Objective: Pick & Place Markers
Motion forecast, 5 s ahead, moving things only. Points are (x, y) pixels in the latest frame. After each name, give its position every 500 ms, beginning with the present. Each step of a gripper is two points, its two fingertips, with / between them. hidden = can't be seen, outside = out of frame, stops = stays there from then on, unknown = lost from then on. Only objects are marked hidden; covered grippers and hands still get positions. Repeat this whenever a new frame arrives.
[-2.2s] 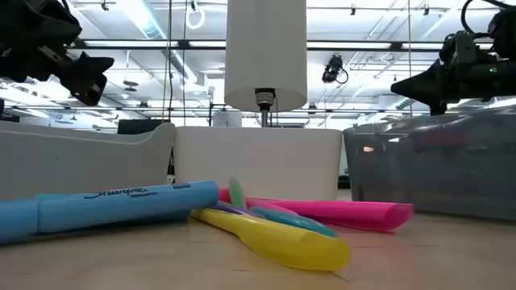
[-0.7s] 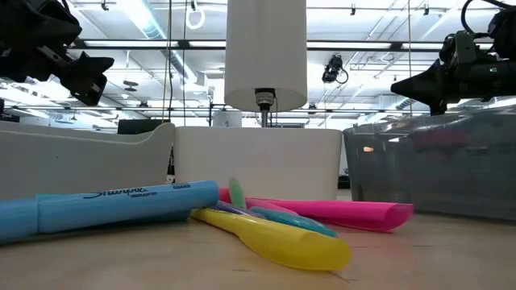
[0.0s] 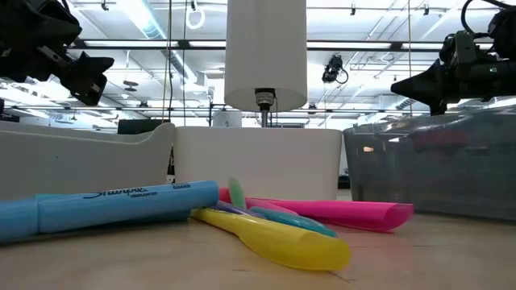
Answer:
robot's left gripper: (111, 57)/(81, 27) (111, 57)/(80, 27) (113, 42)/(85, 7) (115, 41)/(92, 7) (118, 40)/(103, 6) (105, 39)/(99, 7) (77, 50)/(82, 27) (60, 57)/(83, 44) (50, 57)/(75, 43) (65, 65)/(94, 47) (74, 69)/(109, 41)

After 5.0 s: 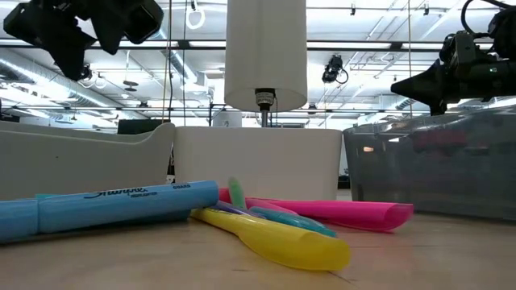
robot's left gripper: (74, 69)/(109, 41) (120, 39)/(155, 11) (150, 14)/outside (149, 15)/outside (138, 60)/(183, 32) (157, 112)/(204, 85) (154, 149)/(199, 132) (143, 185)/(186, 180) (131, 208)/(172, 211) (134, 218)/(175, 222) (152, 219)/(168, 220)

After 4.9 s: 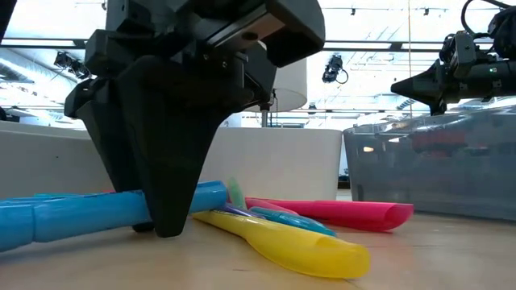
blue Sharpie highlighter: (107, 213) (108, 193) (108, 172) (101, 66) (90, 16) (90, 1) (90, 3) (77, 31) (64, 58) (53, 91) (53, 133)
robot's left gripper: (147, 219)/(168, 221) (152, 219)/(167, 220) (153, 174)/(166, 171) (145, 84)/(155, 76) (118, 36)/(125, 28) (100, 14)/(105, 8) (100, 17)/(105, 11) (92, 17)/(95, 13) (74, 60)/(76, 58) (65, 108)/(68, 108) (50, 158)/(51, 160)

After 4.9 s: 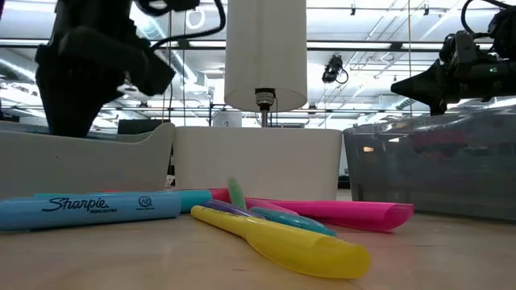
robot's left gripper: (57, 151)/(59, 152) (53, 181)/(55, 184) (56, 183)/(58, 186) (53, 182)/(57, 187) (55, 181)/(63, 189) (51, 180)/(60, 190) (66, 145)/(74, 150) (82, 102)/(90, 97) (70, 63)/(77, 44) (77, 63)/(87, 43) (69, 70)/(83, 51)

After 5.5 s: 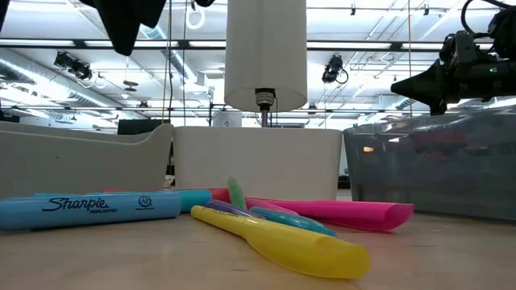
robot's left gripper: (126, 43)/(149, 14) (147, 24)/outside (144, 26)/outside (144, 75)/(173, 54) (139, 128)/(170, 122) (137, 176)/(165, 184) (140, 201)/(168, 217) (127, 204)/(152, 220) (127, 160)/(148, 168) (125, 171)/(144, 184) (145, 175)/(169, 186)

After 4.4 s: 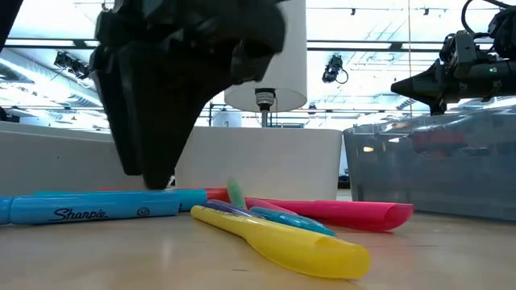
blue Sharpie highlighter: (85, 207) (85, 207) (84, 209) (84, 211) (83, 217) (82, 191) (81, 117) (81, 44) (81, 54) (77, 48) (78, 64)
robot's left gripper: (128, 167)/(148, 179) (146, 175)/(170, 186) (129, 202)/(152, 219) (125, 211)/(145, 223) (132, 218)/(140, 222) (125, 200)/(133, 202) (135, 106)/(143, 97) (135, 67)/(143, 58) (139, 75)/(145, 70) (142, 62)/(146, 60) (132, 77)/(135, 77)

